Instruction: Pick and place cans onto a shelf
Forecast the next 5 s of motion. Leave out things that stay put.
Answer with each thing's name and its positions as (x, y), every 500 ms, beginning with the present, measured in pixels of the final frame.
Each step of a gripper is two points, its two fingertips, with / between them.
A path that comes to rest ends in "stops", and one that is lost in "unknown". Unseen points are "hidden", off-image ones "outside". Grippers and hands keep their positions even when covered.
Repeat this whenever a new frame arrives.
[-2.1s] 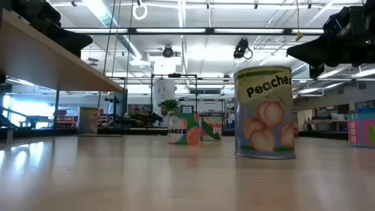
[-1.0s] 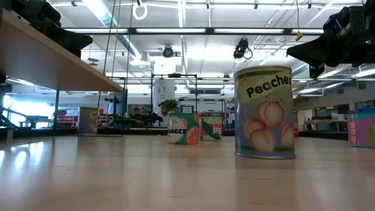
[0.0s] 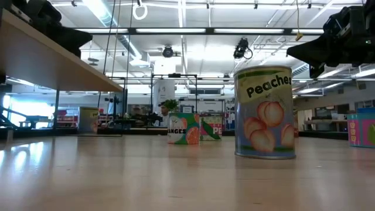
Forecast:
green oranges can: (183, 128) (183, 128) (183, 128) (183, 128) (183, 128) (183, 128) (183, 128) (182, 128) (179, 128) (182, 111) (148, 81)
robot's left gripper: (91, 37)/(91, 37) (113, 20)/(113, 19) (171, 30)/(171, 30) (191, 43)/(194, 35) (190, 77)/(201, 64) (182, 100)/(197, 96) (177, 115)/(193, 116) (172, 127)/(196, 124) (166, 129)/(193, 124) (171, 122)/(191, 116) (163, 55)/(169, 41)

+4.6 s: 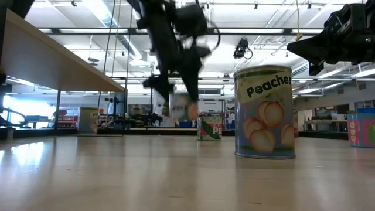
green oranges can: (183, 107) (139, 75) (95, 42) hidden hidden hidden hidden hidden hidden hidden hidden
robot's left gripper: (177, 107)/(194, 99) (153, 48)/(156, 35) (94, 28)/(87, 21) (74, 54)/(66, 52) (71, 68)/(60, 66) (68, 68)/(58, 66) (66, 66)/(60, 63) (65, 67)/(60, 64) (69, 67)/(63, 62) (69, 67)/(59, 63) (71, 67)/(61, 64)

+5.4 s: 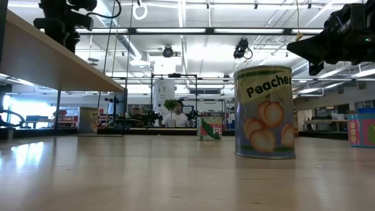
pink and green peas can: (210, 128) (210, 128) (210, 128) (210, 128) (210, 128) (210, 128) (210, 128) (210, 128) (210, 128) (211, 128) (202, 119)
robot's left gripper: (73, 62)/(64, 61) (81, 47)/(84, 41) (134, 30)/(133, 14) (165, 35)/(171, 16) (196, 31)/(207, 10) (205, 76)/(218, 68) (207, 103)/(212, 106) (207, 111)/(212, 112) (209, 118)/(214, 119) (212, 123)/(216, 125) (210, 119)/(212, 120)

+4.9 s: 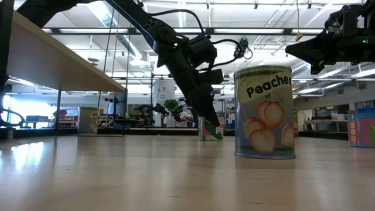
pink and green peas can: (212, 128) (164, 86) (117, 45) (111, 57) (105, 68) (102, 73) stops
robot's left gripper: (213, 123)/(216, 124) (187, 59)/(190, 54) (122, 45)/(123, 40) (108, 70)/(110, 67) (106, 71)/(110, 68) (109, 70)/(114, 66) (116, 47)/(123, 40) (143, 27)/(145, 13) (181, 6)/outside outside outside
robot's right gripper: (285, 51)/(285, 51) (285, 50)/(285, 51) (285, 48)/(285, 48) (285, 46)/(285, 47) (285, 46)/(285, 47) (285, 46)/(285, 47) (285, 46)/(285, 47) (285, 46)/(285, 47) (285, 45)/(285, 45) (292, 17)/(291, 19) (270, 1)/(270, 1)

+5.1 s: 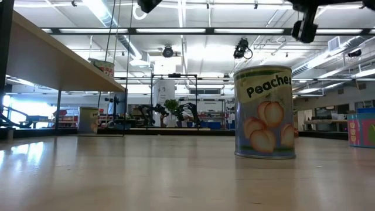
tall peaches can: (264, 112) (264, 112) (264, 112) (212, 117) (202, 117) (178, 117) stops
robot's left gripper: outside outside outside outside (166, 9)/outside (153, 44)/(155, 29) (167, 81)/(161, 73) (169, 90)/(168, 82) (168, 82)/(167, 72) (168, 80)/(178, 67) (179, 75)/(185, 66)
robot's right gripper: outside outside (282, 116)/(282, 116) (216, 114)/(216, 114) (224, 110)/(224, 110) (208, 104)/(207, 104) (237, 84)/(240, 92) (239, 79)/(245, 92) stops

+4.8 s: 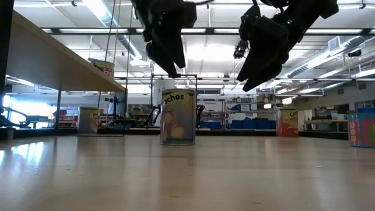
tall peaches can: (178, 117) (178, 117) (178, 117) (177, 117) (172, 101) (146, 54) (97, 16) (48, 28) (46, 54) (45, 55) (44, 50)
robot's left gripper: (175, 77)/(182, 67) (180, 78)/(193, 68) (178, 92)/(192, 86) (176, 103)/(192, 98) (176, 103)/(187, 100) (162, 38)/(161, 21) (101, 5)/outside (60, 22)/(38, 8) (59, 38)/(39, 33) (57, 41)/(39, 33) (54, 40)/(33, 29)
robot's right gripper: (239, 81)/(244, 91) (237, 80)/(244, 91) (237, 80)/(244, 90) (238, 81)/(245, 92) (239, 81)/(245, 92) (236, 80)/(243, 90) (211, 54)/(224, 74) (200, 34)/(216, 59) (201, 36)/(217, 59) stops

